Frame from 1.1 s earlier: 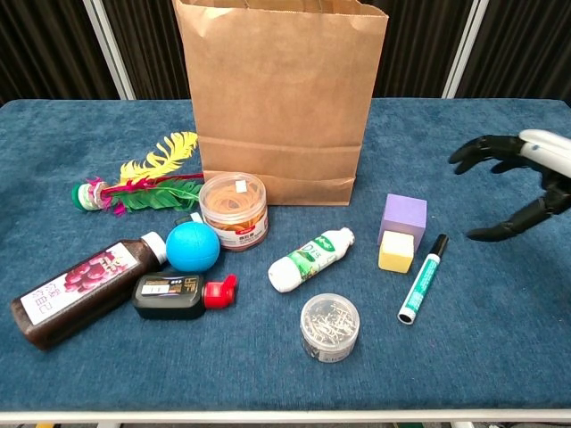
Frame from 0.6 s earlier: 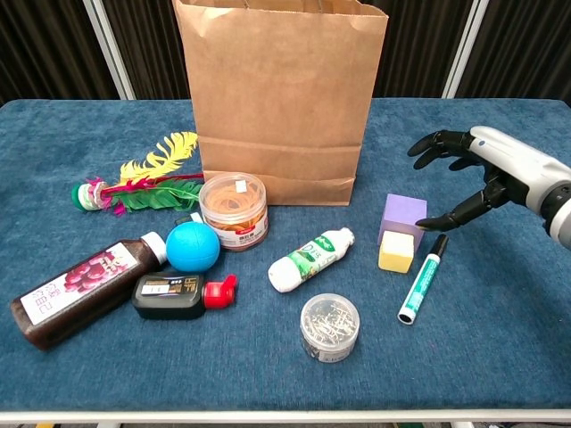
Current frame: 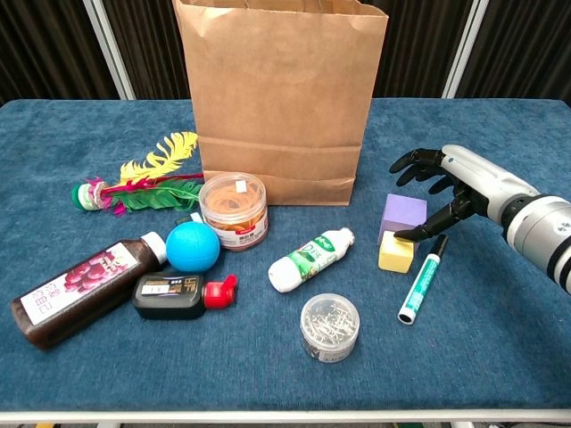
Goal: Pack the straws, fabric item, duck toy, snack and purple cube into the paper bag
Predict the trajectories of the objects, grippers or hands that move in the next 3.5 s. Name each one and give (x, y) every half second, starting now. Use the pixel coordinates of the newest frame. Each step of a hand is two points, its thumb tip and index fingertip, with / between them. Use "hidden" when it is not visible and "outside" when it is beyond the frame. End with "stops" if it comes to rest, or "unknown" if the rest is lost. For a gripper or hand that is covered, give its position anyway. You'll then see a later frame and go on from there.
purple cube: (402, 221) (402, 221) (401, 220) (401, 209) (458, 36) hidden (280, 0) hidden
black and white robot hand: (395, 235)/(390, 171) (393, 230)/(390, 172) (392, 228)/(391, 179) (393, 215)/(393, 180) outside outside outside outside

